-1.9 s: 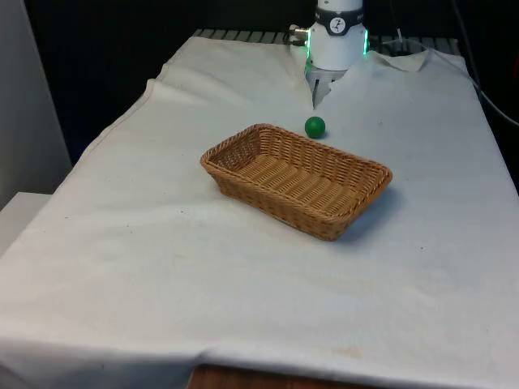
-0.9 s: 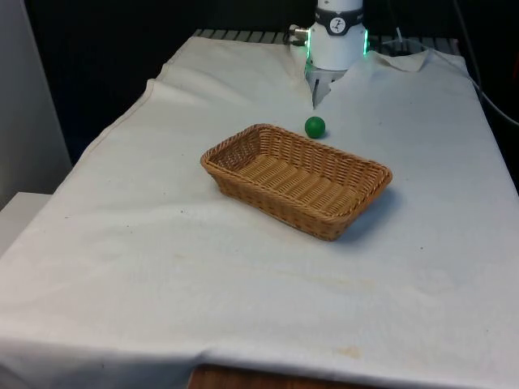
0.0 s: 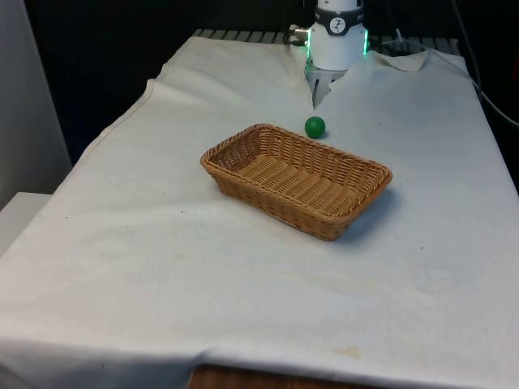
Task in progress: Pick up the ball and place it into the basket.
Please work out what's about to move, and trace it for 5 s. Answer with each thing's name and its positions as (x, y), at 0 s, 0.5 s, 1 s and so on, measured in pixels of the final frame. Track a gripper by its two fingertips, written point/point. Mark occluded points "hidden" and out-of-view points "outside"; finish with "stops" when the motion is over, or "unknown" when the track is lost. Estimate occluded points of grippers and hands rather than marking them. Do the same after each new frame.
green ball: (315, 127) (315, 127) (315, 127) (315, 127) (315, 127) (314, 127) (313, 127) (311, 127) (307, 127) (305, 125) (308, 115)
black two-finger gripper: (304, 5)/(359, 5) (303, 26)/(356, 26) (302, 50)/(353, 50) (300, 73)/(349, 73) (295, 89)/(341, 91) (289, 100)/(335, 104) (284, 110)/(329, 115) (284, 119)/(323, 125) (289, 126)/(318, 131) (293, 129)/(316, 133) (296, 120)/(320, 124)

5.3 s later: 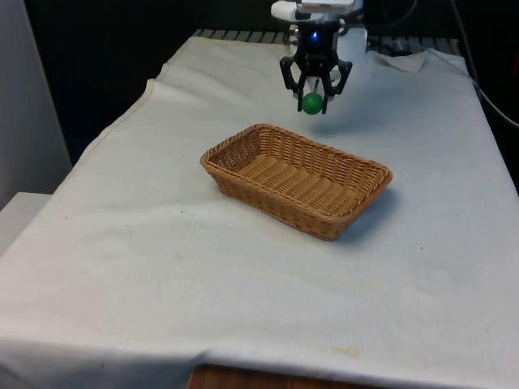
green ball: (312, 104) (316, 86) (319, 63) (318, 46) (316, 55) (314, 63) (311, 82) (309, 117) (307, 152) (302, 178) (303, 182)
black two-finger gripper: (299, 110)/(324, 113) (303, 95)/(329, 95) (305, 73)/(333, 73) (304, 58)/(333, 57) (301, 66)/(331, 65) (298, 74)/(329, 74) (295, 93)/(327, 92) (293, 127)/(324, 126) (291, 160)/(322, 160) (286, 186)/(316, 187) (288, 188)/(319, 190)

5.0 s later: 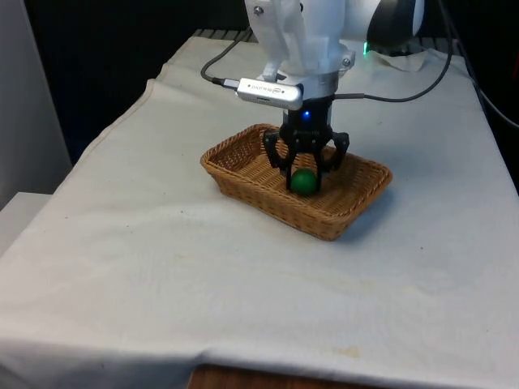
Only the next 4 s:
black two-finger gripper: (288, 188)/(319, 190) (276, 182)/(331, 186) (279, 168)/(335, 170) (285, 146)/(343, 148) (288, 120)/(348, 121) (293, 91)/(355, 89) (293, 77)/(354, 76) (291, 68)/(351, 69) (289, 58)/(348, 61)

